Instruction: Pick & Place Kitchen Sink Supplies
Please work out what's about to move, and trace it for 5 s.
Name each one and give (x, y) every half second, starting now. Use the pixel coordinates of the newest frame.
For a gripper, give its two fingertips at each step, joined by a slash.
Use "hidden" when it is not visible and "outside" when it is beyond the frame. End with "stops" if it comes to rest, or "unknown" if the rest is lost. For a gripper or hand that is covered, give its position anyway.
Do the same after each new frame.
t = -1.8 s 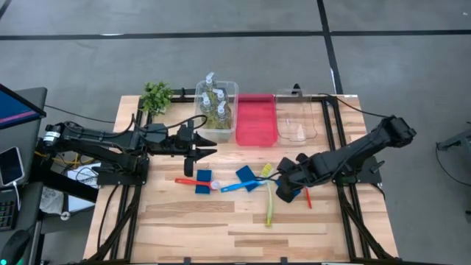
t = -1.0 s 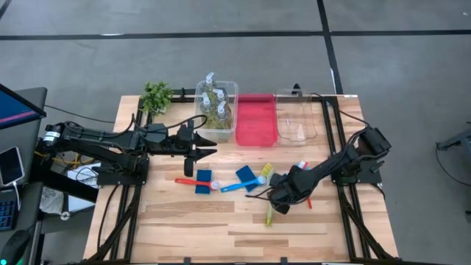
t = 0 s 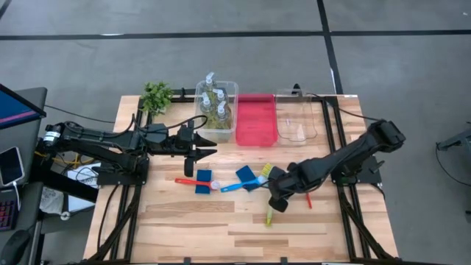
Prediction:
dark blue sponge: (280, 182) (265, 159) (263, 150) (262, 136) (262, 106) (255, 114) (249, 132) stops
robot's right gripper: (277, 194)/(277, 193) (270, 163)/(270, 163) (269, 154)/(269, 154) (267, 140)/(267, 139) (264, 112)/(264, 111) (255, 119)/(256, 117) (254, 124)/(259, 119) (248, 151)/(251, 145) (243, 173)/(245, 167) (240, 183)/(245, 173) (237, 185)/(243, 176)

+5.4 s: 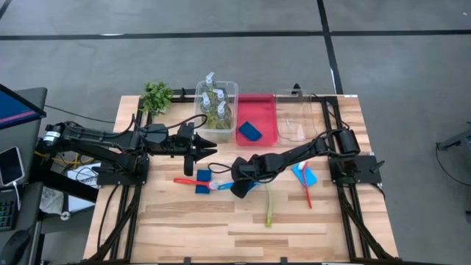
dark blue sponge: hidden hidden hidden hidden (242, 180) (246, 165) (250, 146) (255, 127) (263, 113) (262, 113) (259, 113)
blue dish brush: (241, 184) (239, 187) (239, 188) (239, 188) (240, 188) (239, 195) (239, 203) (238, 211) stops
robot's right gripper: (235, 186)/(240, 177) (231, 186)/(236, 177) (234, 179)/(241, 170) (235, 184)/(241, 175) (237, 183)/(240, 178) (237, 173)/(237, 172) (247, 152)/(247, 152) (261, 122)/(261, 122) (261, 107)/(262, 107) (258, 108)/(259, 106) (257, 105)/(260, 100)

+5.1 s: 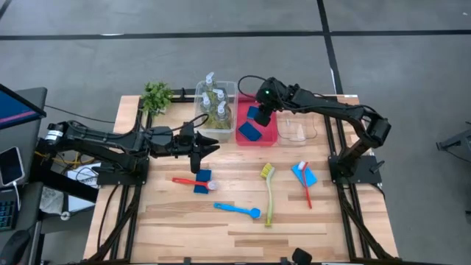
dark blue sponge: (202, 181) (202, 181) (202, 181) (202, 181) (202, 181) (202, 181) (202, 181) (203, 182) (206, 180) (210, 178) (213, 175)
red dish brush: (195, 183) (195, 183) (195, 183) (195, 183) (195, 183) (195, 183) (195, 183) (196, 183) (199, 184) (203, 185) (206, 190)
robot's left gripper: (218, 142)/(219, 146) (218, 150)/(219, 154) (206, 157)/(207, 161) (198, 164)/(200, 168) (196, 165)/(197, 168) (198, 165)/(199, 169) (198, 165)/(200, 170) (199, 168)/(201, 174) (202, 171)/(202, 173) (207, 168)/(207, 168) (210, 165)/(210, 165)
robot's right gripper: (257, 105)/(260, 100) (257, 103)/(260, 99) (257, 116)/(260, 112) (257, 137)/(260, 132) stops

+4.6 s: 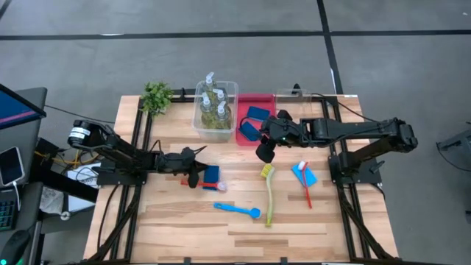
dark blue sponge: (210, 177) (214, 173) (214, 161) (213, 155) (213, 155) (213, 155) (213, 155) (214, 154) (215, 151) (217, 149) (219, 147)
red dish brush: (204, 185) (206, 191) stops
robot's left gripper: (208, 167)/(208, 167) (210, 163)/(210, 163) (208, 152)/(208, 152) (205, 145)/(205, 145) (205, 145)/(205, 145) (206, 146)/(206, 146) (206, 146)/(206, 146) (205, 145)/(205, 145) stops
robot's right gripper: (257, 135)/(260, 130) (257, 135)/(260, 130) (255, 137)/(258, 132) (240, 146)/(242, 141) (233, 150)/(237, 145) (221, 158)/(226, 150) (221, 155)/(226, 147) (221, 153)/(226, 145) (222, 153)/(227, 145) (223, 150)/(225, 147) (224, 150)/(224, 150)

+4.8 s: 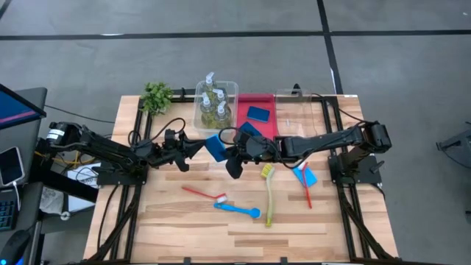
dark blue sponge: (217, 148) (221, 146) (230, 140) (256, 121) (260, 115) (256, 111) (257, 112) (259, 115) (260, 119) stops
robot's right gripper: (224, 150)/(224, 149) (224, 150)/(224, 150) (236, 143)/(236, 143) (267, 123)/(267, 123) (265, 118)/(265, 118) (259, 111)/(259, 111) (259, 113)/(260, 112) (258, 119)/(260, 115) (262, 115)/(266, 109) (286, 129)/(290, 123) (312, 148)/(316, 144)

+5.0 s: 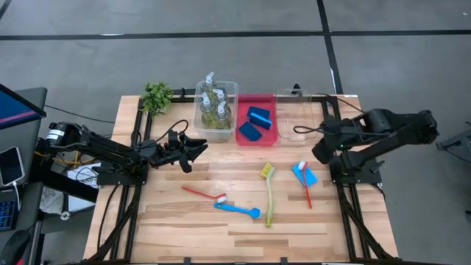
light blue sponge: (304, 174) (304, 174) (304, 174) (302, 175) (298, 177) (294, 179) (292, 181) stops
red dish brush: (305, 184) (305, 184) (305, 184) (304, 184) (298, 187) (294, 189) (292, 192) stops
robot's right gripper: (312, 148)/(316, 144) (313, 162)/(317, 158) (304, 174)/(307, 171) (303, 175)/(307, 172) (301, 179)/(305, 176) (289, 188)/(292, 184) (290, 190)/(293, 186) (290, 190)/(294, 186) (288, 191)/(293, 185) (288, 194)/(294, 185) (292, 193)/(294, 190)

